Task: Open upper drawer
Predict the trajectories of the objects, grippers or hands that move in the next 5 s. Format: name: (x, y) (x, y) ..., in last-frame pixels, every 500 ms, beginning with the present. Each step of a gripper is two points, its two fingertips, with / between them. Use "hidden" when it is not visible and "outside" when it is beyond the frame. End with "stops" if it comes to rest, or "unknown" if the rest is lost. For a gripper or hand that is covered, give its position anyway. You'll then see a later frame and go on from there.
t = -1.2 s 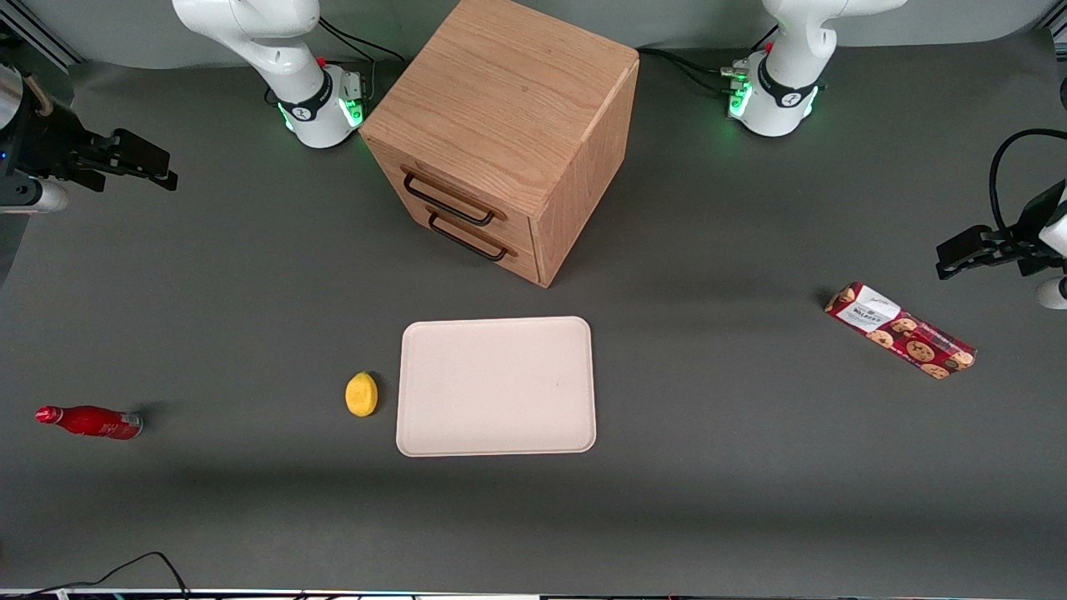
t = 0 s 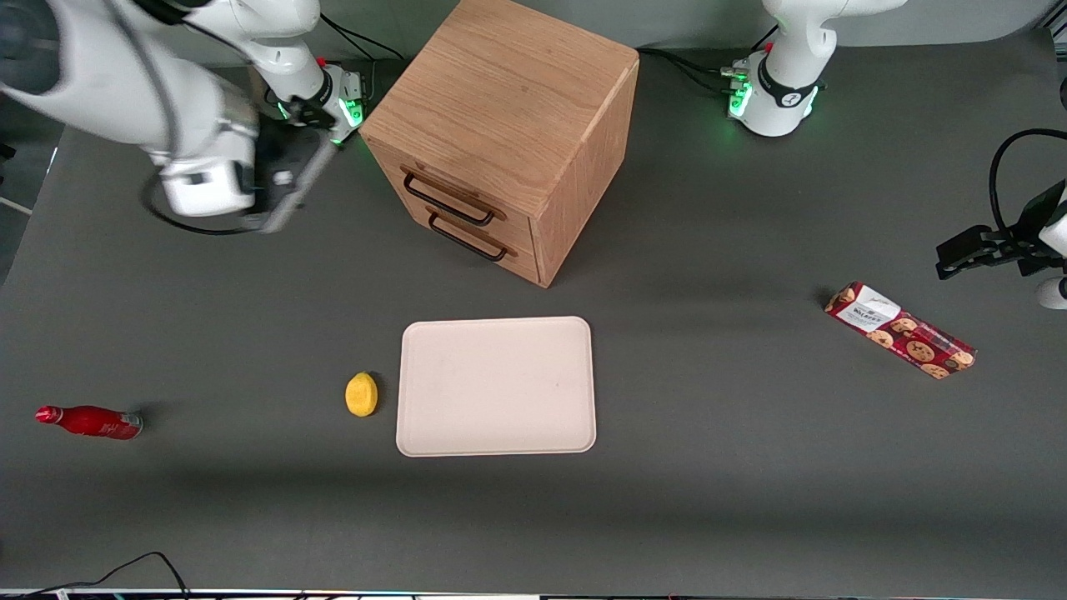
wooden upper drawer with black handle: (488, 143) (488, 143) (488, 143) (488, 143) (488, 143) (480, 156) (452, 198) (426, 238) (418, 248) stops
gripper: (302, 201)/(339, 148) (391, 256)/(418, 205) (420, 255)/(443, 209) (427, 245)/(450, 200) (432, 250)/(456, 207) (430, 258)/(454, 215) (399, 304)/(425, 261) (346, 362)/(371, 315) (261, 315)/(303, 270) (86, 192)/(155, 168) (65, 196)/(133, 181)

